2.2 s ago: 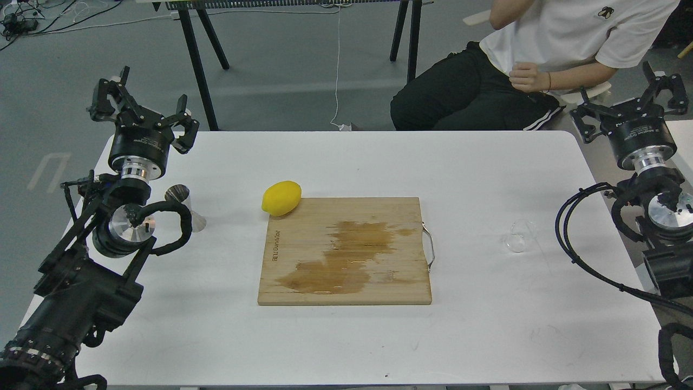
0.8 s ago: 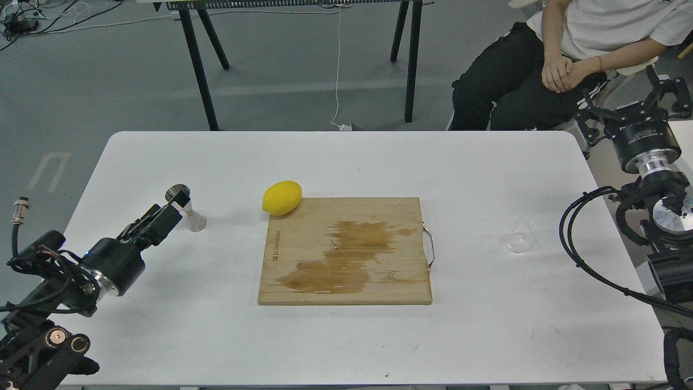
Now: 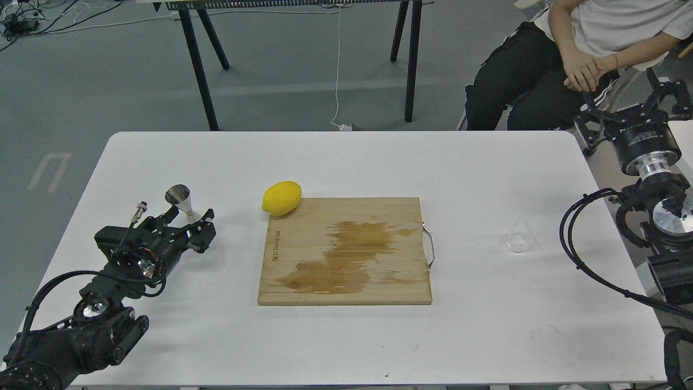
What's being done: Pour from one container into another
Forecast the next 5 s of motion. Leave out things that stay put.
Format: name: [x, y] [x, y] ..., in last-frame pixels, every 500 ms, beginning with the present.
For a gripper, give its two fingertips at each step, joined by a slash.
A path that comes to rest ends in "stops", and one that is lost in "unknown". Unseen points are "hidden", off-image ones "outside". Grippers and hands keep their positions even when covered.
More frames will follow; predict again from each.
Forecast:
steel jigger: [185, 208] [188, 207] [197, 175] [292, 169] [360, 203] [357, 218] [356, 221] [354, 225] stops
robot's left gripper: [204, 210]/[177, 207] [191, 204]/[186, 204] [205, 173]/[199, 172] [302, 171]/[298, 167] [362, 208]/[358, 204] [359, 224]/[352, 216] [362, 225]/[351, 212] [365, 228]/[347, 206] [369, 225]/[342, 193] [395, 131]/[360, 108] outside/[237, 8]
robot's right gripper: [644, 76]/[586, 96] [644, 75]/[586, 95] [647, 75]/[589, 95] [653, 79]/[595, 99] [662, 77]/[602, 98] [667, 77]/[607, 99] [666, 79]/[607, 100] [666, 78]/[607, 100] [667, 79]/[607, 100] [672, 76]/[612, 98] outside/[641, 95]

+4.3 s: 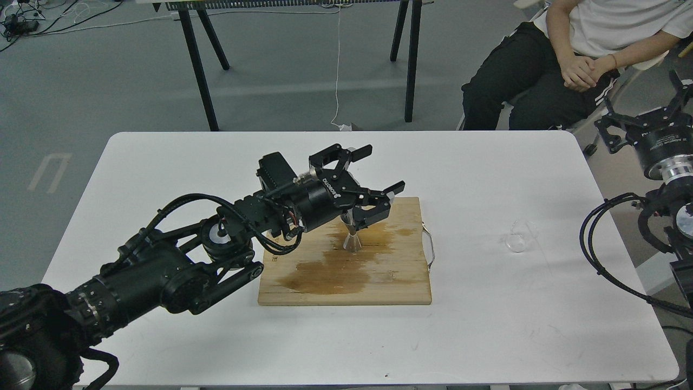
small clear glass cup: [519, 237] [519, 237] [519, 237] [519, 237] [519, 237] [519, 237] [519, 237] [522, 235] [519, 217] [476, 159] [408, 153]
robot's left gripper: [395, 187]/[365, 152] outside/[273, 13] [118, 12]/[175, 46] [108, 55]/[163, 83] [108, 53]/[163, 82] [96, 50]/[152, 80] [89, 51]/[144, 81] [84, 49]/[141, 79] [71, 45]/[129, 74] [67, 44]/[127, 73] [63, 43]/[123, 72]
robot's right gripper: [667, 78]/[607, 100] outside/[645, 85] [682, 122]/[620, 140] [633, 214]/[580, 223] [584, 254]/[538, 261] [555, 242]/[513, 246] [543, 239]/[505, 242] [529, 236]/[508, 237] [520, 216]/[502, 218] [478, 151]/[461, 163] [407, 142]/[397, 162]

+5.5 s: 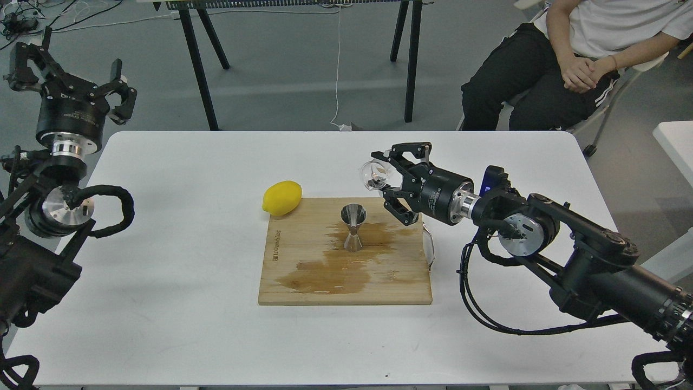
small clear glass cup: [377, 174] [375, 187] [366, 192] [358, 194] [354, 192] [350, 190] [348, 188] [356, 180] [398, 158] [455, 180] [516, 209]
robot's left gripper: [61, 43]/[121, 73] [61, 43]/[121, 72] [61, 43]/[121, 73] [61, 43]/[121, 73] [61, 43]/[121, 73] [60, 44]/[120, 73] [60, 44]/[120, 74] [49, 42]/[111, 71] stops
robot's right gripper: [374, 164]/[372, 185] [372, 172]/[371, 192] [363, 179]/[365, 197] [355, 180]/[359, 197] [349, 178]/[355, 193] [344, 182]/[353, 195] [338, 185]/[350, 193] [344, 180]/[356, 185] [393, 143]/[397, 158] [470, 150]/[456, 167] [523, 203]/[504, 210]

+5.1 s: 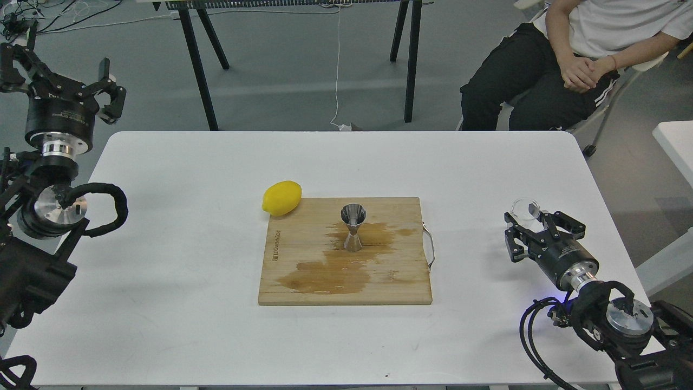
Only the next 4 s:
small clear glass cup: [526, 213] [531, 224] [535, 230] [538, 235] stops
robot's right gripper: [527, 209]/[508, 216] [546, 233]/[521, 239] [545, 234]/[520, 239] [552, 232]/[518, 240] [543, 230]/[517, 236] [542, 230]/[518, 236] [554, 233]/[514, 243] [548, 186]/[506, 199] [575, 64]/[524, 86]

